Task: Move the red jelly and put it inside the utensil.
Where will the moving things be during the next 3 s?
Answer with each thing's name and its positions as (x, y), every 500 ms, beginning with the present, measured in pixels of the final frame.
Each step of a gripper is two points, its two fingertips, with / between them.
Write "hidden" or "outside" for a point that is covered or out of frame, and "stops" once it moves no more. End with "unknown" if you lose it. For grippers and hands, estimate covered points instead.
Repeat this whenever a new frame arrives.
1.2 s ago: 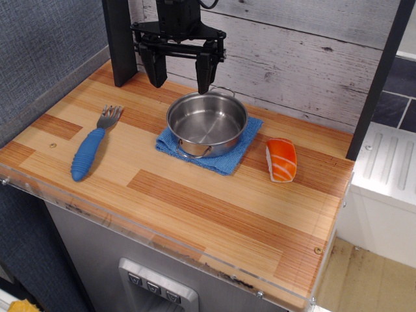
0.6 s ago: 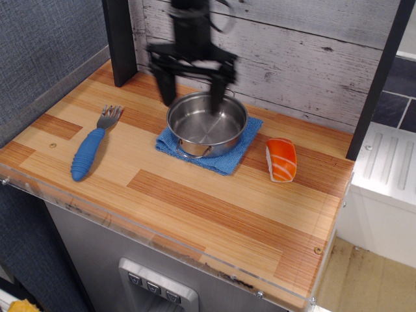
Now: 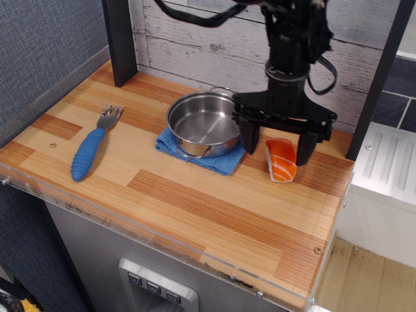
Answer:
orange salmon sushi toy: (281, 160) (278, 156) (258, 134) (238, 112) (223, 115) (209, 125) (201, 131)
black robot gripper: (250, 153)/(301, 165) (250, 163)/(299, 172) (235, 141)/(277, 150) (220, 119)/(255, 127) (204, 107)/(242, 115) (188, 98)/(231, 105) (179, 93)/(225, 99)

